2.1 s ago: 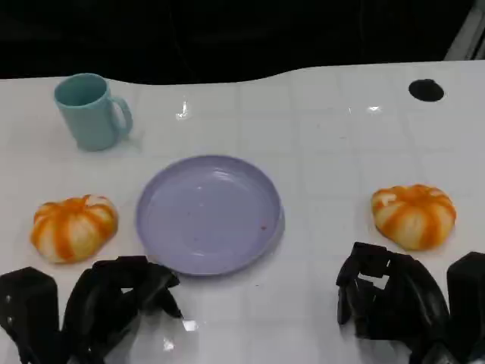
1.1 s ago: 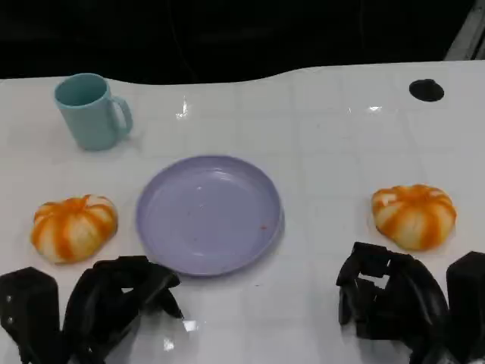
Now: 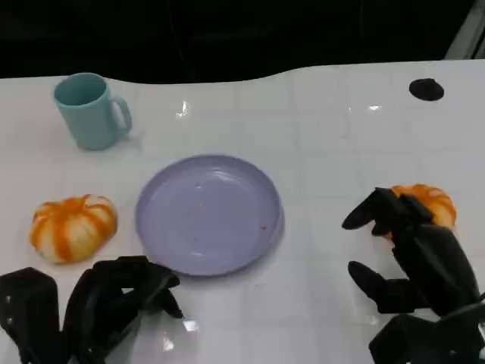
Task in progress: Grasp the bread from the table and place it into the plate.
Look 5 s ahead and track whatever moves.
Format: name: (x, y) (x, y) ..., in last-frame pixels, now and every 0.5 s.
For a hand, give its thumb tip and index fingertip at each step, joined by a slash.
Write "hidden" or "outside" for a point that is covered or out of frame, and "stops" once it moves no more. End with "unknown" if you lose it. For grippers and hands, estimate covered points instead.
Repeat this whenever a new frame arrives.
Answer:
orange-striped bread bun: (414, 217) (414, 217) (414, 217) (414, 217) (414, 217) (414, 217) (414, 217) (413, 217) (411, 216) (410, 215) (398, 206)
right robot hand: (349, 263)/(343, 226) (362, 259)/(353, 193) (393, 272)/(368, 174) (401, 267)/(376, 173) (407, 262)/(383, 172) (410, 259)/(387, 175) (411, 257)/(387, 178) (409, 253)/(384, 182) (405, 246)/(384, 189) (402, 238)/(383, 197) (388, 224)/(372, 193)

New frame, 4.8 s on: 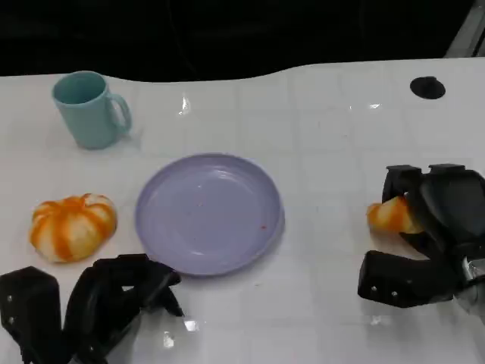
orange-striped bread bun: (408, 215) (381, 194) (338, 183) (298, 176) (268, 186) (243, 195) (226, 201) (217, 205) (223, 207) stops
right robot hand: (399, 234)/(383, 201) (371, 211)/(357, 182) (328, 199)/(313, 171) (287, 192)/(271, 164) (257, 202)/(240, 174) (233, 211)/(216, 184) (218, 226)/(198, 177) (210, 243)/(187, 158) (212, 248)/(191, 154) (207, 247)/(191, 153) (203, 244)/(186, 149)

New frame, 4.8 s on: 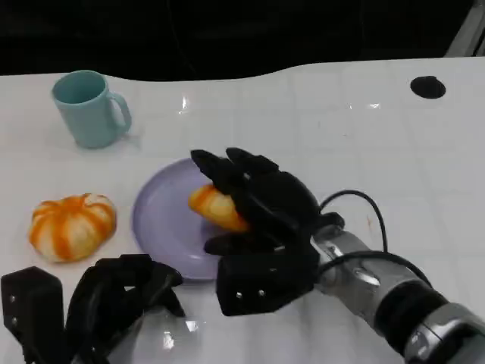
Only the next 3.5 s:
orange-striped bread bun: (226, 208) (221, 207) (216, 206) (213, 203) stops
right robot hand: (204, 247)/(190, 152) (203, 240)/(180, 145) (201, 233)/(170, 137) (210, 233)/(173, 146) (228, 242)/(193, 175) (259, 261)/(241, 235) (302, 284)/(295, 281) (335, 309)/(326, 308)

